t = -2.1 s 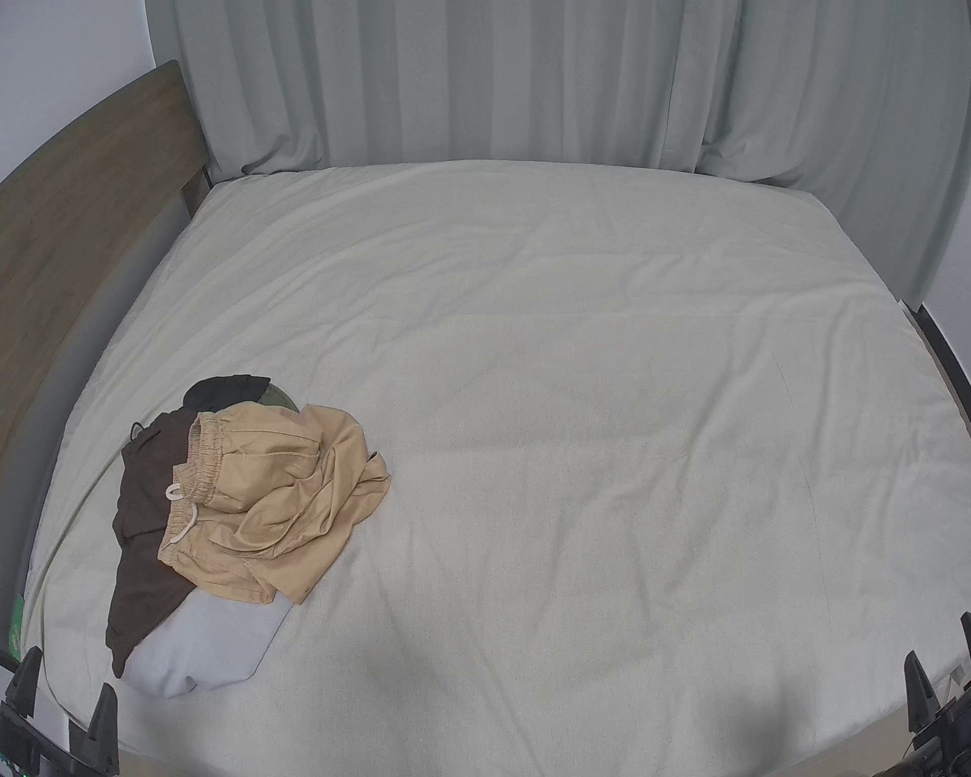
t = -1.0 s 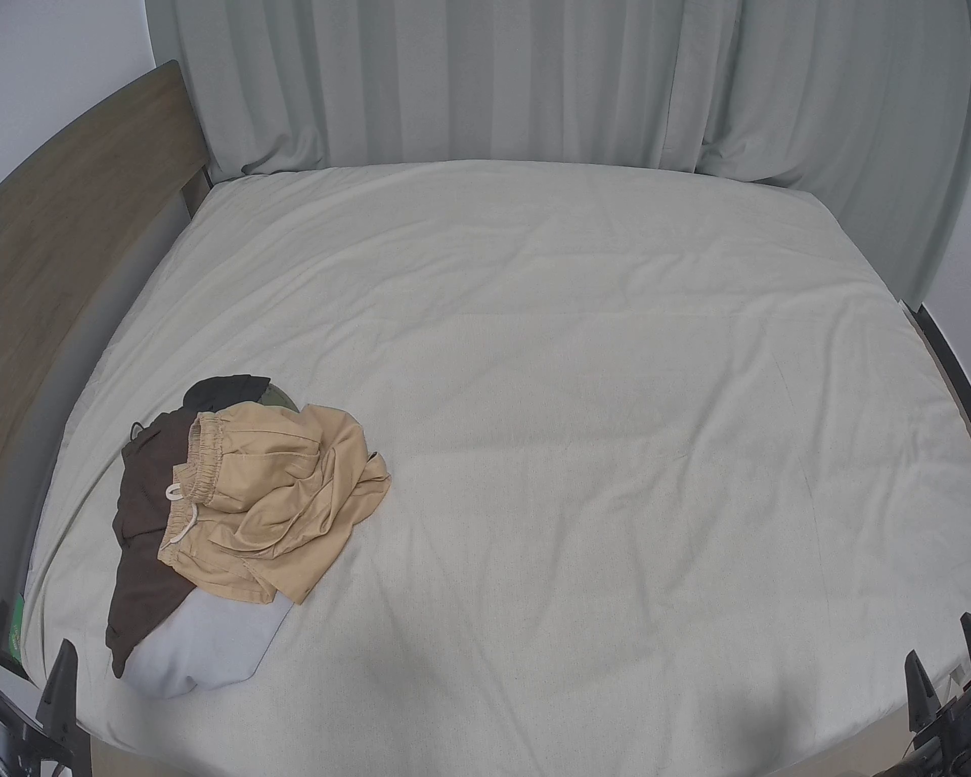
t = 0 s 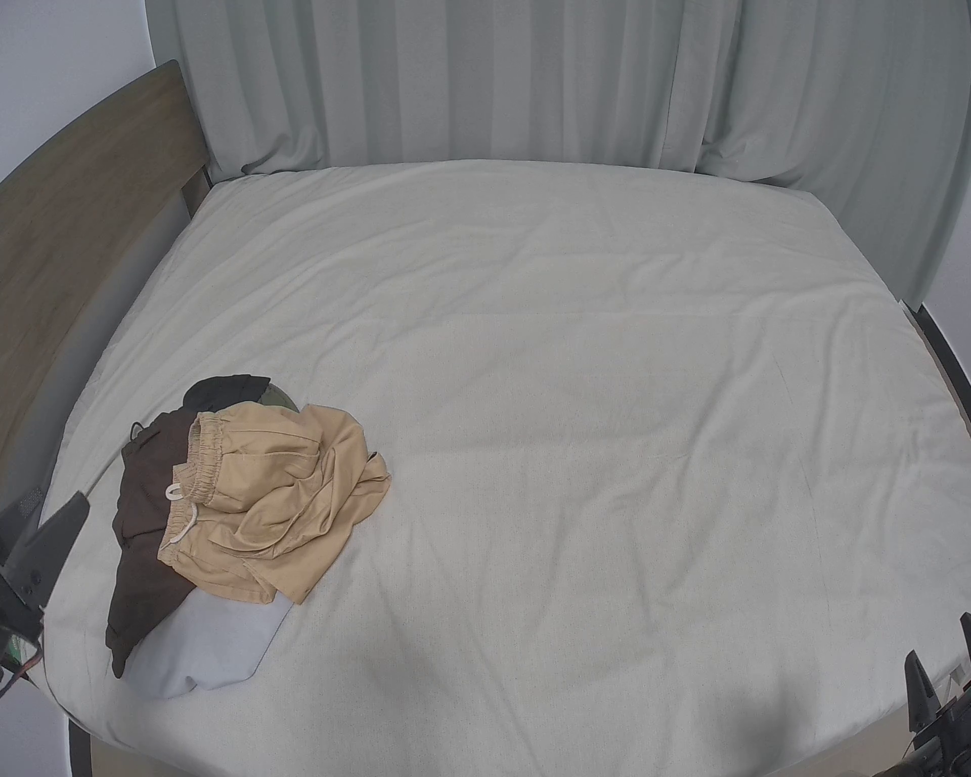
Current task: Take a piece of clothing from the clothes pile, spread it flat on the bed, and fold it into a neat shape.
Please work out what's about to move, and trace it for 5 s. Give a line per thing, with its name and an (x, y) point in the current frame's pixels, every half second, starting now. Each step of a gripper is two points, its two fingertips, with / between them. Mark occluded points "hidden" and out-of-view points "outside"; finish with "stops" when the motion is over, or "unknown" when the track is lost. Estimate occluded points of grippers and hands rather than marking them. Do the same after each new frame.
robot's left gripper: (43, 492)/(86, 501) (101, 460)/(147, 461) (114, 459)/(153, 453) (120, 442)/(162, 437) (135, 444)/(175, 437) (141, 445)/(180, 437) (156, 453)/(195, 450) (175, 456)/(214, 453) (194, 456)/(231, 453) (215, 444)/(252, 441) (227, 442)/(244, 441)

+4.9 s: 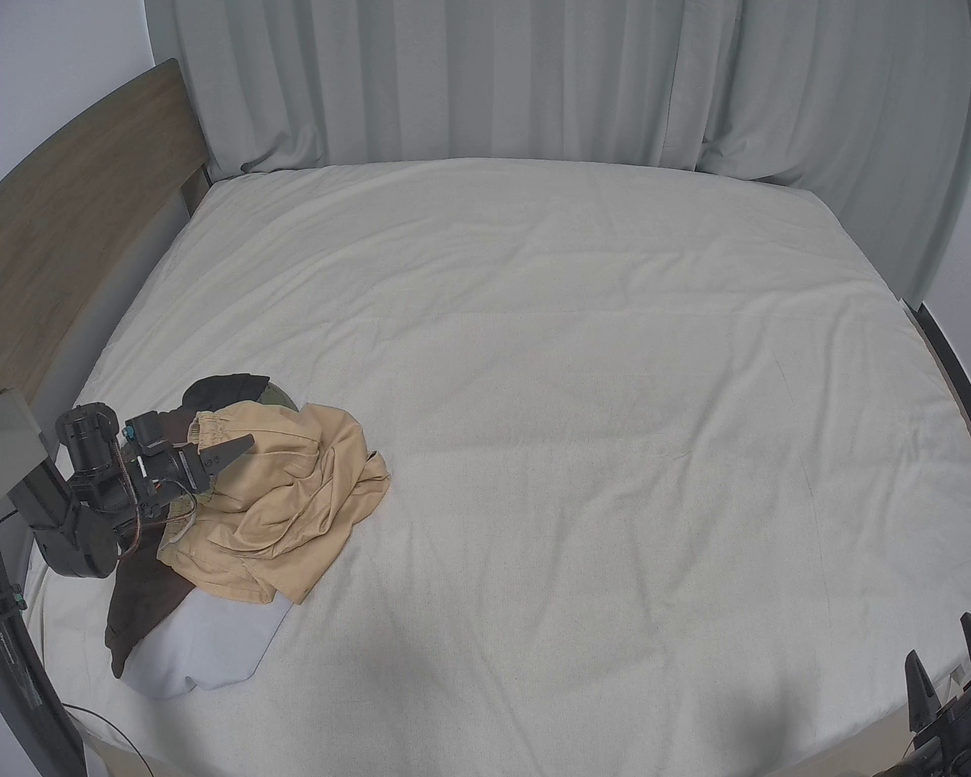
tan drawstring shorts: (272, 498) (273, 499) (278, 502) (282, 507) (282, 505) (281, 498) (284, 496) (301, 498) (327, 504) (389, 514) (599, 543)
robot's left gripper: (221, 444)/(252, 441) (233, 448)/(235, 448) (228, 460)/(230, 460) (225, 465)/(228, 465) (212, 429)/(213, 428) (209, 402)/(210, 399) (205, 368)/(205, 363) (203, 315)/(202, 309) (224, 311)/(222, 305) (369, 373)/(370, 368) (718, 403)/(722, 398)

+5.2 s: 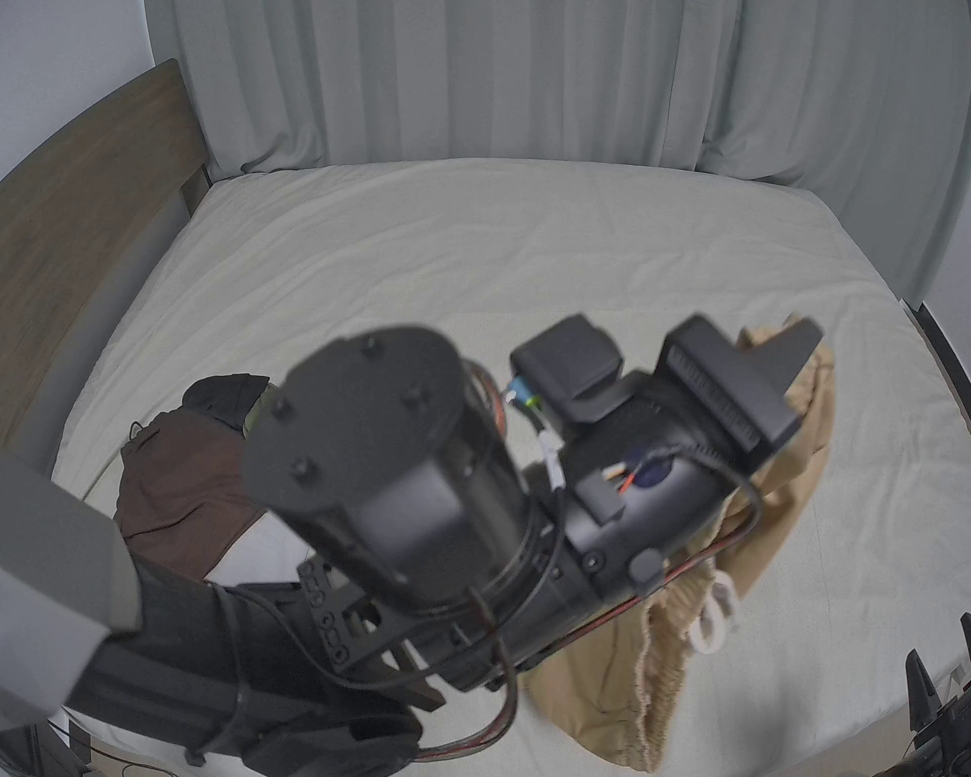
tan drawstring shorts: (683, 554) (620, 526) (560, 536) (541, 551) (533, 556) (527, 561) stops
robot's left gripper: (813, 328)/(817, 321) (676, 276)/(679, 269) (490, 431)/(493, 430) (426, 464)/(430, 463) (375, 464)/(379, 464) (362, 499)/(366, 500) (349, 500)/(353, 501) stops
robot's right gripper: (913, 651)/(964, 615) (914, 651)/(964, 615) (913, 651)/(964, 615) (914, 651)/(964, 615) (913, 651)/(964, 615) (913, 651)/(964, 615) (913, 651)/(965, 615) (914, 651)/(965, 614) (962, 601)/outside (948, 599)/outside (929, 585)/outside

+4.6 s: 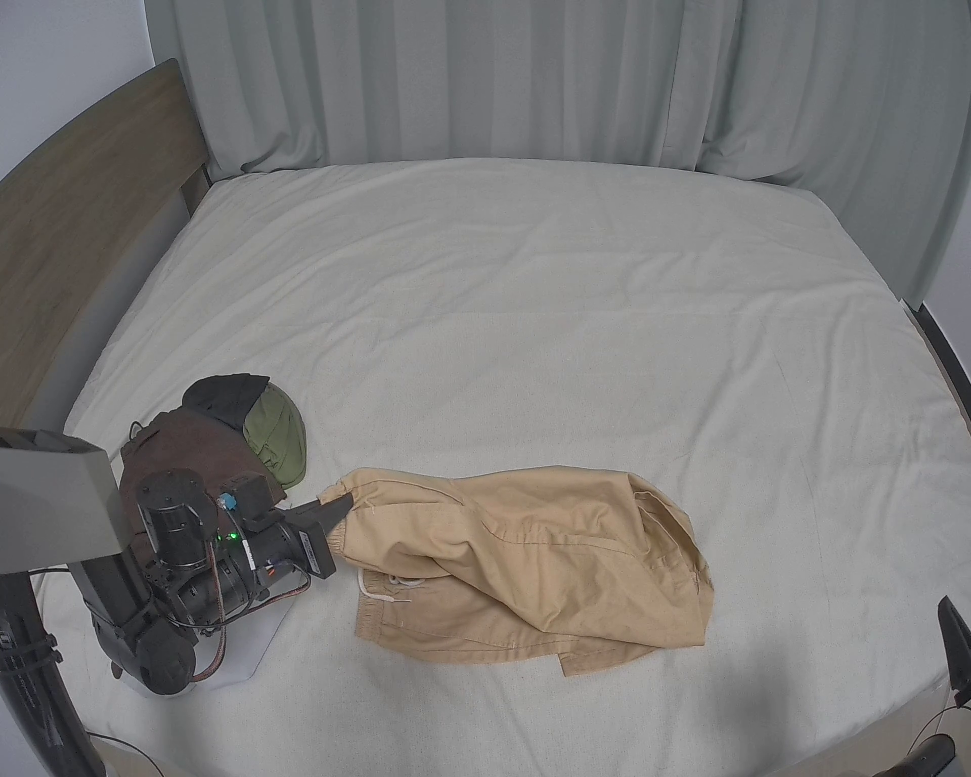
robot's left gripper: (347, 499)/(351, 500) (347, 498)/(351, 499) (348, 497)/(351, 497) (348, 498)/(352, 499) (346, 497)/(349, 498) (344, 505)/(348, 506) (336, 514)/(339, 515) (329, 512)/(332, 513) stops
robot's right gripper: (945, 597)/outside (925, 581)/(968, 527) (890, 566)/(931, 510) (842, 571)/(882, 506) (826, 513)/(853, 465) (788, 467)/(813, 450) (729, 483)/(764, 477) (694, 502)/(733, 498) (676, 525)/(717, 522) (660, 538)/(700, 538) (645, 550)/(684, 550)

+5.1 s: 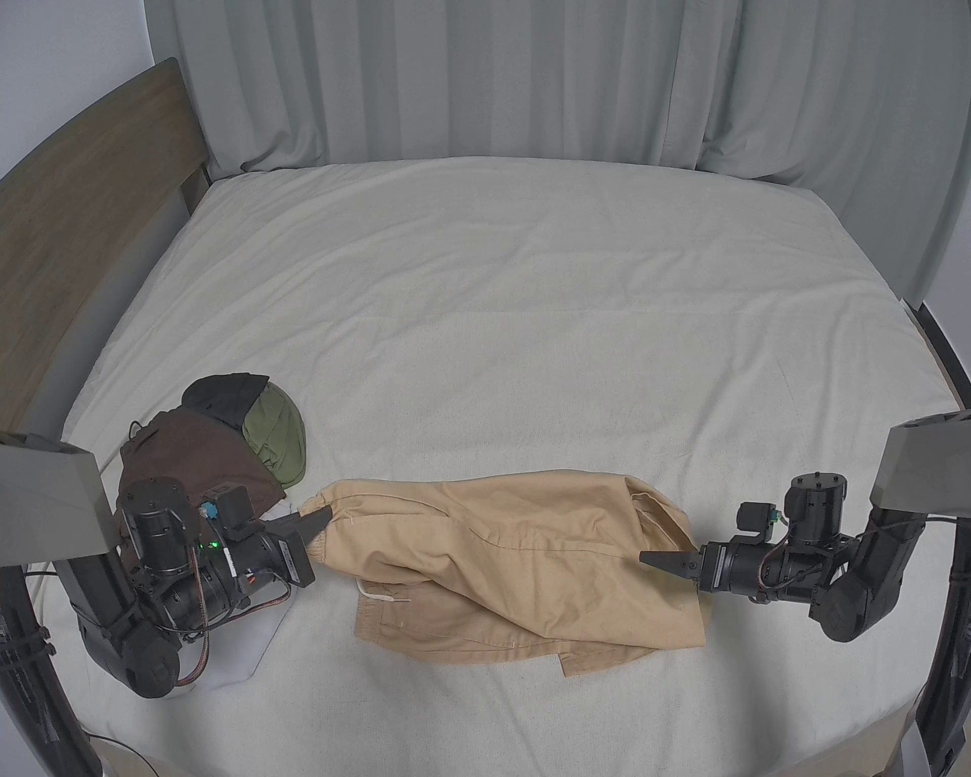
robot's left gripper: (326, 512)/(330, 513) (326, 510)/(329, 511) (326, 511)/(330, 512) (326, 512)/(329, 513) (325, 511)/(328, 512) (325, 510)/(328, 511) (325, 511)/(329, 512) (326, 510)/(329, 511) (325, 510)/(329, 511) (327, 511)/(330, 512) (323, 488)/(327, 489)
robot's right gripper: (643, 552)/(682, 552) (650, 554)/(666, 553) (673, 545)/(675, 545) (690, 516)/(691, 516) (706, 514)/(707, 514) (689, 533)/(696, 527) (674, 547)/(686, 538) (647, 560)/(667, 548) (641, 561)/(661, 549) (650, 547)/(652, 546) (656, 527)/(657, 526)

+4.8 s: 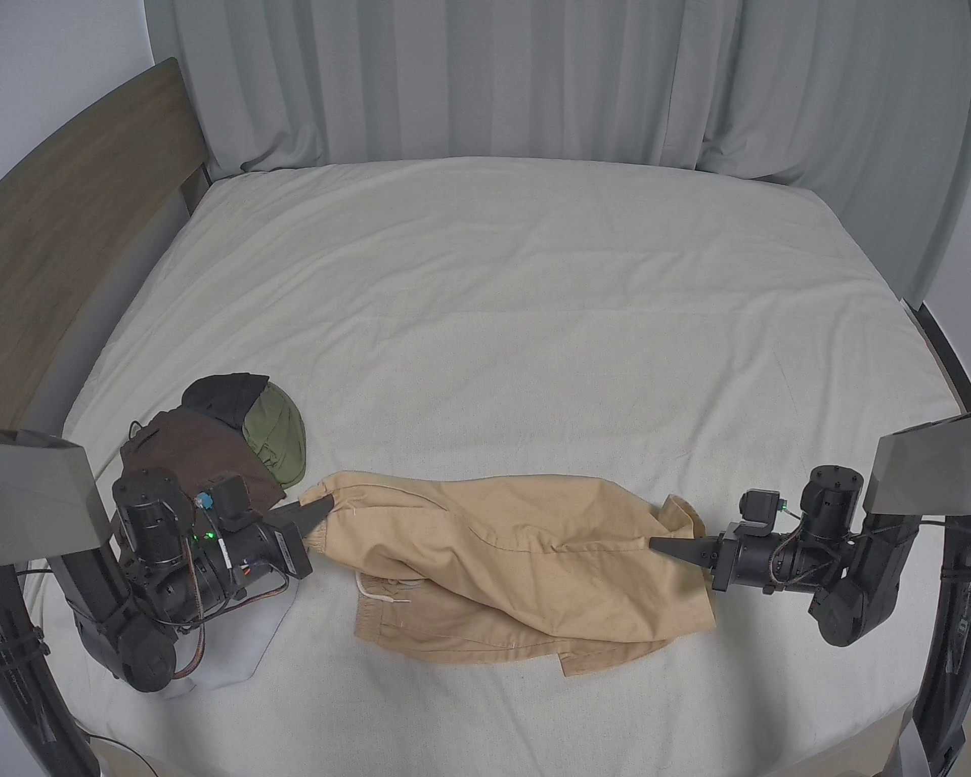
tan drawstring shorts: (519, 566) (512, 555) (506, 545) (500, 538) (497, 532) (499, 528) (501, 524) (504, 518) (506, 511) (506, 504) (501, 499)
robot's left gripper: (328, 501)/(332, 502) (310, 475)/(313, 476) (296, 458)/(298, 460) (286, 445)/(289, 446) (289, 442)/(292, 444) (290, 441)/(293, 443) (289, 439)/(292, 441) (287, 436)/(290, 438) (286, 429)/(289, 431) (283, 421)/(286, 423) (274, 403)/(276, 405)
robot's right gripper: (652, 539)/(653, 538) (665, 504)/(666, 503) (668, 483)/(670, 482) (667, 468)/(669, 467) (680, 436)/(681, 435) (687, 417)/(688, 416) (696, 403)/(697, 402) (708, 392)/(709, 391) (716, 381)/(717, 380) (724, 373)/(725, 373) (728, 373)/(729, 372)

